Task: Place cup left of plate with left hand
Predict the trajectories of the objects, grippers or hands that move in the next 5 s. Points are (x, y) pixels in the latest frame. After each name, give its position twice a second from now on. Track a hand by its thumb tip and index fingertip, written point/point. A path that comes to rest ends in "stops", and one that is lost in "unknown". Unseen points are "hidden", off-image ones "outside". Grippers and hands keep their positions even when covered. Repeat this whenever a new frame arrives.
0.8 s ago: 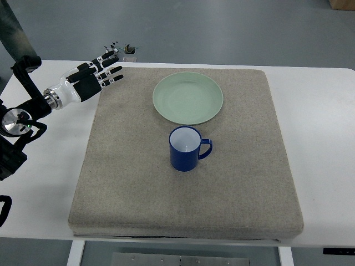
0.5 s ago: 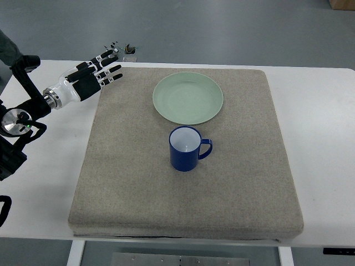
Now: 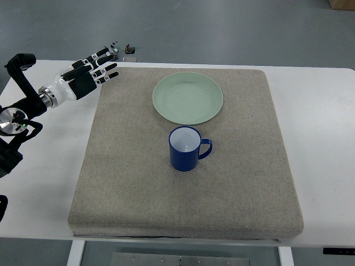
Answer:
blue mug with white interior: (187, 149) (187, 149) (187, 149) (187, 149) (187, 149) (187, 149) (187, 149) (187, 149) (189, 150) (188, 147) (180, 130)
black and white five-fingered robot hand: (90, 68)/(108, 49) (119, 91)/(135, 67) (148, 115)/(161, 84) (176, 138)/(187, 101) (175, 143)/(187, 106) (174, 145)/(187, 106) (173, 148)/(188, 104) (179, 167)/(194, 125) (186, 169)/(200, 128) (188, 164)/(202, 126) (183, 144)/(196, 111)

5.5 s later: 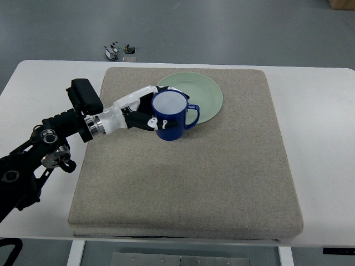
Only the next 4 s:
blue mug with white interior: (172, 115) (125, 85) (109, 87) (111, 95) (113, 98) stops
black and white five-fingered robot hand: (177, 124)/(189, 98) (133, 87)/(130, 62) (118, 86)/(106, 65) (121, 93)/(107, 74) (124, 98)/(114, 72) (113, 89)/(102, 59) (93, 48)/(84, 14) (75, 37)/(90, 11) (80, 37)/(102, 15)

